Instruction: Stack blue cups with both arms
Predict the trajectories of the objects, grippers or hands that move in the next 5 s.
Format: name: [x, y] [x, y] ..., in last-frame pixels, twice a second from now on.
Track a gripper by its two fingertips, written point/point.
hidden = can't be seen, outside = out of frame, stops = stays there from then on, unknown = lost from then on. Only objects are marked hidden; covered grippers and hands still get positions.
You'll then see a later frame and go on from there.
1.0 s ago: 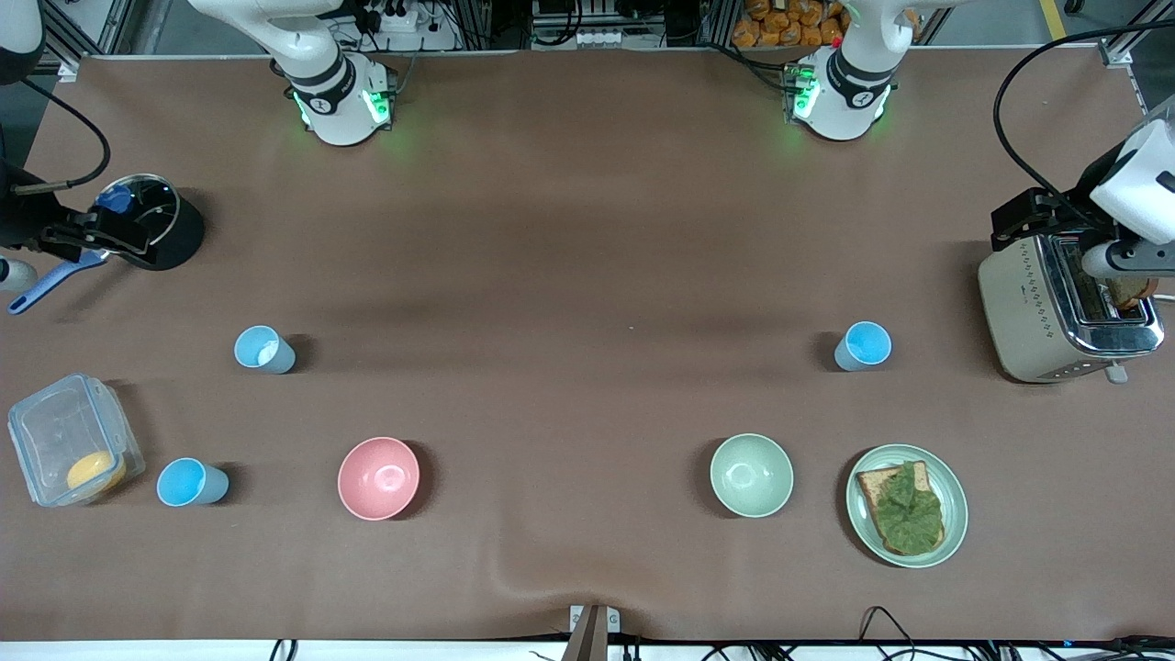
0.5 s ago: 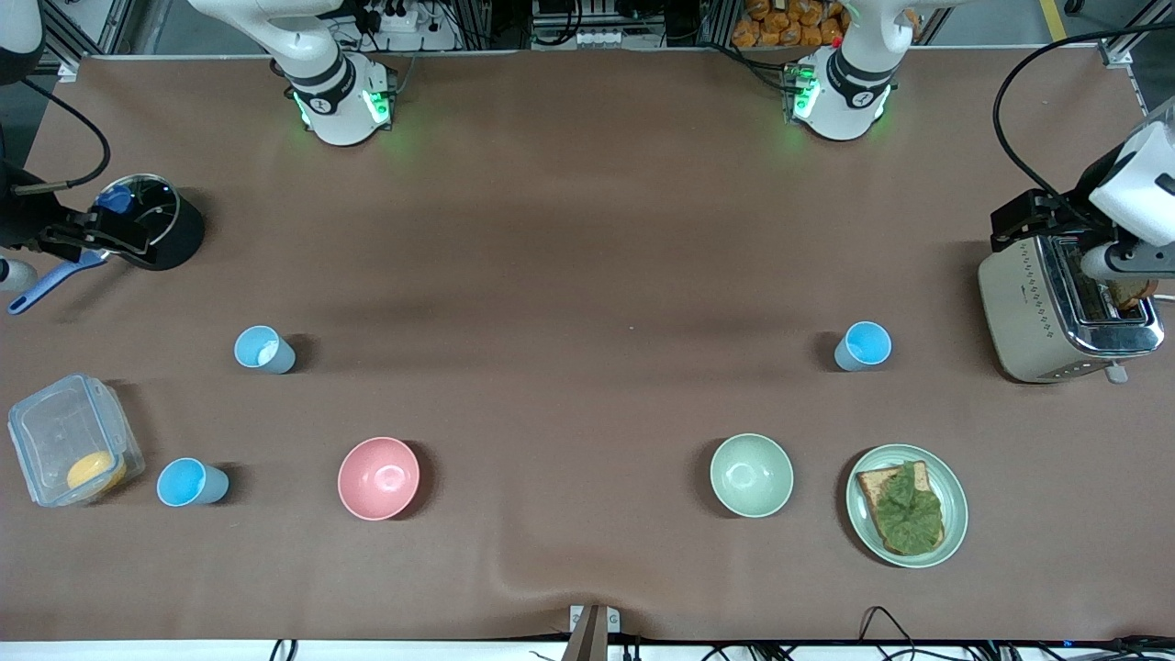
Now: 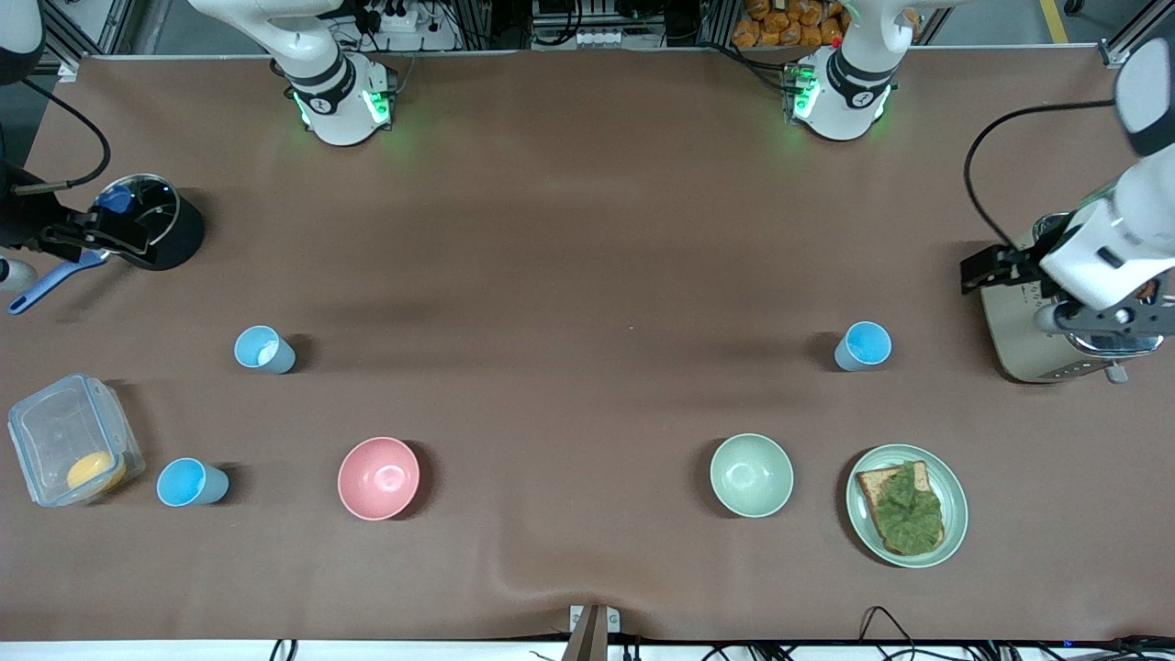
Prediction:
light blue cup: [264, 349] [264, 349] [264, 349] [264, 349] [264, 349] [264, 349] [267, 349] [279, 347] [348, 336] [451, 329] hidden
bright blue cup: [863, 345] [863, 345] [863, 345] [863, 345] [863, 345] [863, 345] [863, 345] [862, 344] [860, 349] [858, 354] [833, 351]
robot's left gripper: [969, 288]/[1041, 290] [923, 318]/[985, 319] [897, 325]/[955, 327] [882, 332]/[938, 336] [865, 338]/[918, 342] [861, 344]/[912, 347] [864, 345]/[906, 347] [875, 345]/[887, 346] [882, 350]/[883, 351] [886, 354]/[888, 354] [867, 353]/[868, 353]
robot's right gripper: [82, 256]/[152, 257] [82, 256]/[152, 257] [92, 259]/[161, 260] [205, 319]/[265, 316] [247, 345]/[299, 343] [248, 350]/[297, 347] [264, 348]/[295, 346] [285, 345]/[286, 345] [345, 337]/[347, 337] [479, 316]/[481, 317] [525, 330]/[526, 331]

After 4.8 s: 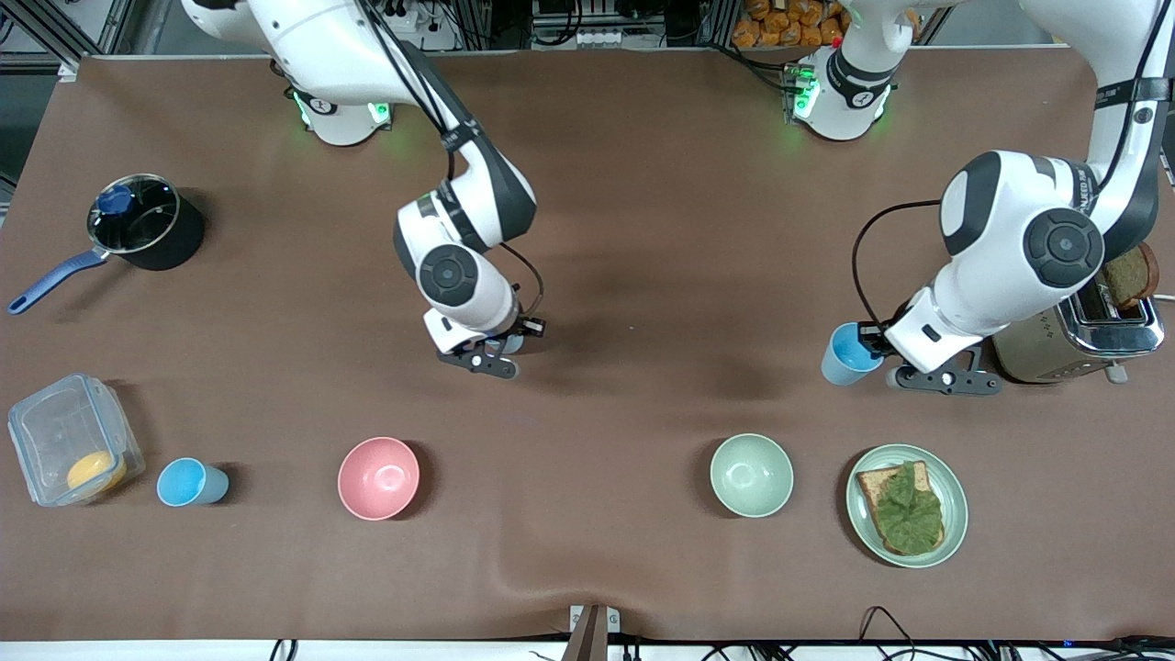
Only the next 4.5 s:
bright blue cup: [850, 354] [793, 344] [704, 326] [552, 305] [510, 312] stops
robot's left gripper: [876, 354]/[878, 354] [813, 340]/[815, 340] [718, 317]/[720, 316] [565, 293]/[567, 292] [526, 301]/[527, 301] [525, 299]/[528, 298] [567, 339]/[607, 318] [777, 349]/[843, 331] [871, 329]/[943, 311] [952, 295]/[1026, 291]
robot's right gripper: [517, 329]/[518, 329] [523, 333]/[544, 339] [437, 334]/[490, 350] [319, 329]/[378, 340] [167, 304]/[232, 311] [76, 243]/[145, 249] stops

